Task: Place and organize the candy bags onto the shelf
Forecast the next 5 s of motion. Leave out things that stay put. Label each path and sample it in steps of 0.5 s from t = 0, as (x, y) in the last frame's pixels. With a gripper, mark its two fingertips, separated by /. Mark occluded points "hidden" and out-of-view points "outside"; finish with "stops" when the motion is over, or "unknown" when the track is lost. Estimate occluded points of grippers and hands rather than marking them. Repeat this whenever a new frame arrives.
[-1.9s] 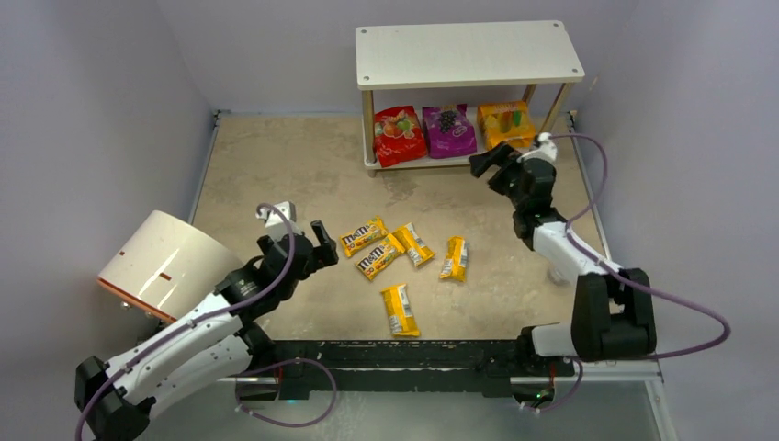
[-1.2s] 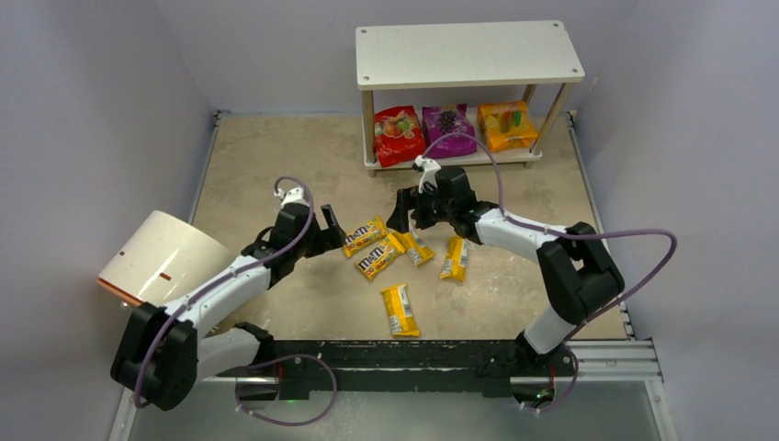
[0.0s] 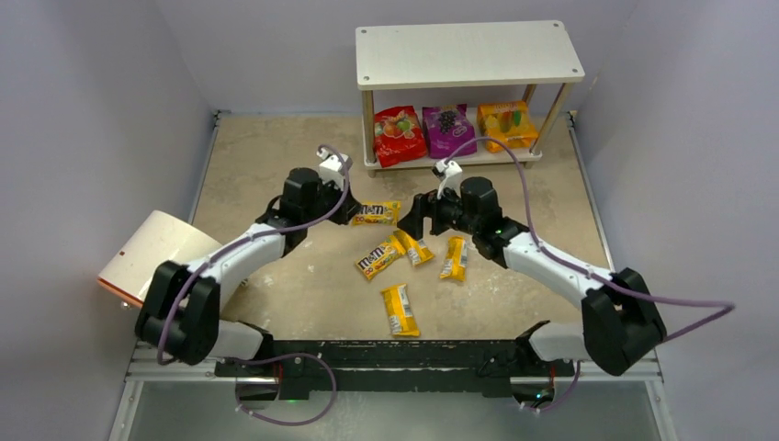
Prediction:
yellow M&M's candy bag: (375, 213) (395, 225) (403, 228) (391, 159) (391, 63) (395, 41) (397, 47) stops
robot's left gripper: (361, 206)/(362, 207) (390, 215)/(390, 217) (395, 217)/(395, 219) (307, 156)/(346, 174) (303, 185)/(340, 185) (304, 190)/(341, 189) (313, 195)/(349, 195) (325, 195)/(361, 197) (353, 202)/(384, 208) (374, 210)/(403, 219) (371, 213)/(400, 223)
robot's right gripper: (399, 223)/(422, 211) (415, 232)/(433, 207) (416, 244)/(417, 241) (407, 195)/(409, 194) (396, 72)/(398, 73) (392, 59)/(395, 60) (393, 53)/(406, 58) (414, 49)/(446, 59) (460, 57)/(501, 63) (460, 177)/(494, 175) (446, 241)/(473, 246)

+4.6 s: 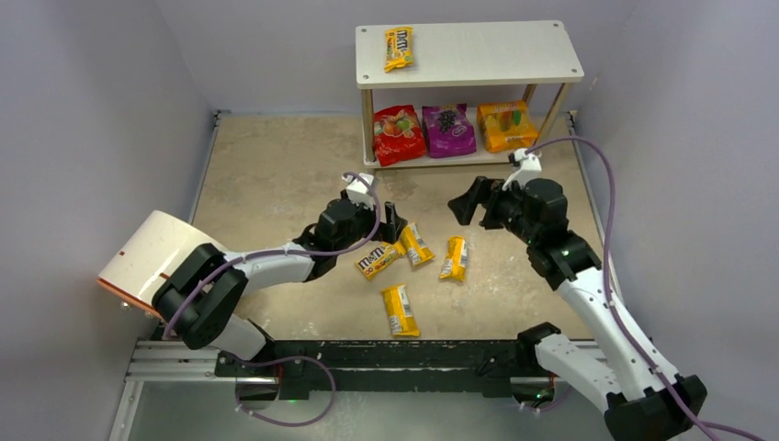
yellow M&M's candy bag: (454, 258) (454, 258) (454, 258) (452, 253) (457, 234) (456, 175) (441, 95) (407, 138) (409, 140) stops
robot's left gripper: (376, 211)/(406, 221) (369, 214)/(399, 224) (374, 211)/(403, 223) (390, 222)/(416, 236) (396, 211)/(422, 228) (394, 195)/(421, 213) (382, 189)/(412, 206) (397, 143)/(427, 164) (406, 149)/(431, 168) (415, 157)/(422, 163) (406, 145)/(410, 150)
robot's right gripper: (451, 202)/(482, 201) (447, 253)/(471, 259) (446, 249)/(464, 254) (455, 246)/(456, 247) (460, 227)/(461, 228) (464, 168)/(465, 168) (450, 75)/(452, 75) (403, 132)/(403, 132) (411, 133)/(411, 133) (409, 139)/(411, 139) (427, 167)/(448, 159)

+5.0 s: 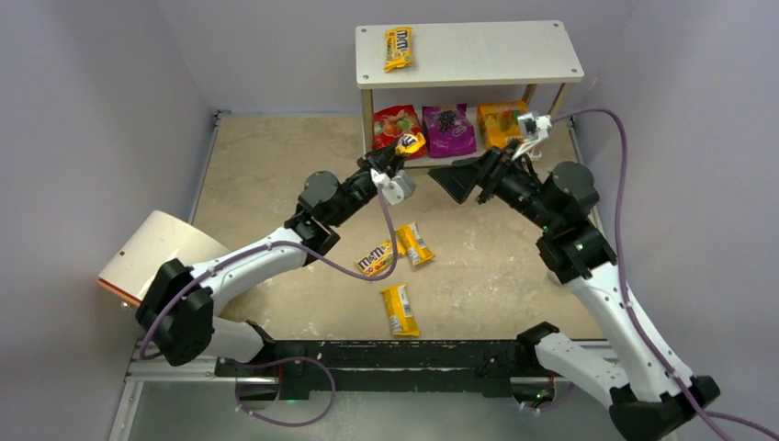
yellow M&M's candy bag: (410, 144) (412, 154) (417, 162) (422, 161) (436, 144) (443, 88) (431, 41) (428, 47) stops
robot's left gripper: (405, 141)/(409, 147) (400, 140)/(403, 142) (407, 146)/(409, 148) (408, 147)/(410, 149) (333, 113)/(371, 135) (334, 159)/(372, 169) (318, 184)/(356, 189) (309, 187)/(348, 190) (305, 190)/(344, 192) (305, 191)/(344, 192) (309, 198)/(346, 198)
robot's right gripper: (431, 168)/(452, 161) (417, 157)/(436, 163) (420, 169)/(428, 171) (431, 177)/(431, 177) (441, 170)/(441, 170) (455, 62)/(456, 62) (431, 48)/(431, 48) (430, 52)/(432, 53) (436, 49)/(452, 59) (469, 86)/(502, 95) (420, 213)/(446, 209)

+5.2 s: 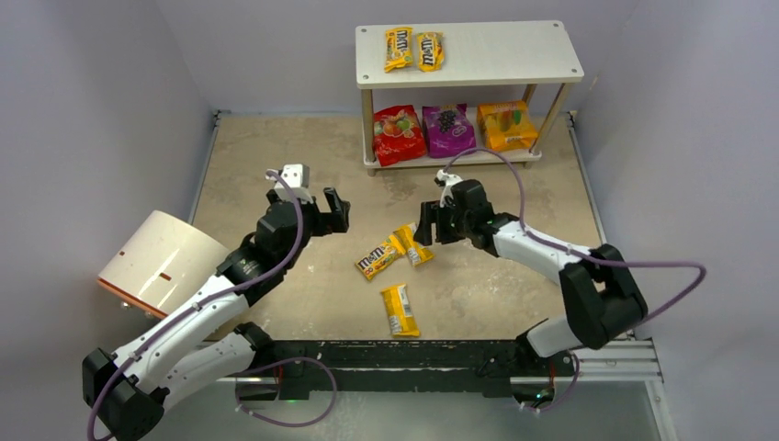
yellow M&M's candy bag: (414, 244) (408, 242) (403, 215) (398, 216) (393, 218) (381, 197) (375, 212) (375, 218) (380, 234) (389, 268) (390, 259)
robot's left gripper: (310, 203)/(348, 202) (311, 203)/(348, 203) (330, 205)/(364, 208) (377, 201)/(398, 208) (389, 206)/(393, 207) (369, 183)/(374, 180) (362, 203)/(366, 199) (359, 203)/(363, 198) (335, 177)/(371, 188) (390, 230)/(396, 263) (399, 253)/(401, 277)
robot's right gripper: (415, 237)/(435, 233) (410, 248)/(414, 247) (409, 223)/(409, 223) (403, 223)/(403, 223) (397, 227)/(398, 225) (382, 242)/(397, 205) (377, 238)/(392, 203) (380, 219)/(383, 215) (392, 242)/(394, 237) (404, 278)/(405, 274) (401, 272)/(402, 267)

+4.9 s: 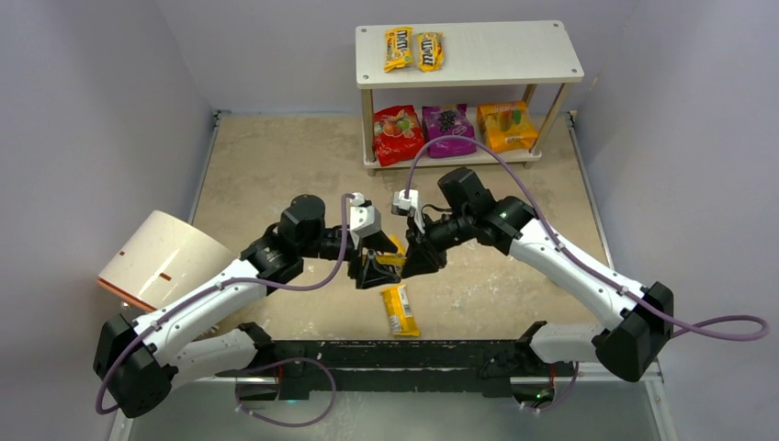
yellow M&M's candy bag: (389, 261) (395, 249) (390, 220) (382, 187) (381, 178) (430, 114) (465, 66) (472, 49) stops
robot's left gripper: (399, 251)/(400, 278) (400, 262)/(401, 269) (392, 212)/(398, 215) (386, 172)/(389, 171) (383, 167)/(385, 166) (335, 168)/(355, 166) (316, 190)/(346, 186) (308, 196)/(342, 193) (308, 198)/(343, 196) stops
robot's right gripper: (402, 273)/(402, 269) (402, 270)/(404, 257) (419, 238)/(445, 211) (379, 214)/(393, 200) (380, 197)/(381, 195) (411, 161)/(412, 161) (483, 60)/(484, 60) (473, 64)/(474, 63) (470, 62)/(477, 61) (476, 60)/(483, 59) (474, 55)/(492, 50)

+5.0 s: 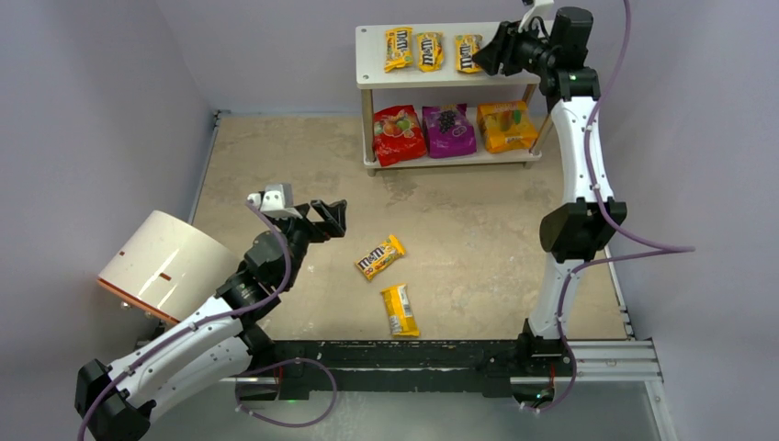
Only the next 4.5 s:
yellow M&M's candy bag: (380, 256) (380, 256) (380, 256) (380, 256) (375, 226) (373, 201) (376, 189) (377, 189) (385, 182) (456, 108)
robot's left gripper: (309, 202)/(344, 201) (339, 208)/(372, 214) (370, 226)/(390, 238) (381, 246)/(387, 248) (379, 241)/(380, 241) (367, 185)/(367, 184) (369, 177)/(369, 177) (370, 178)/(370, 177) (366, 181)/(372, 174) (322, 193)/(352, 181)
robot's right gripper: (474, 56)/(490, 52) (485, 111)/(519, 98) (462, 213)/(484, 209) (463, 216)/(486, 212) (463, 212)/(484, 212) (411, 225)/(428, 214) (381, 212)/(395, 202) (375, 198)/(388, 192) (380, 192)/(382, 191) (481, 92)/(482, 92)

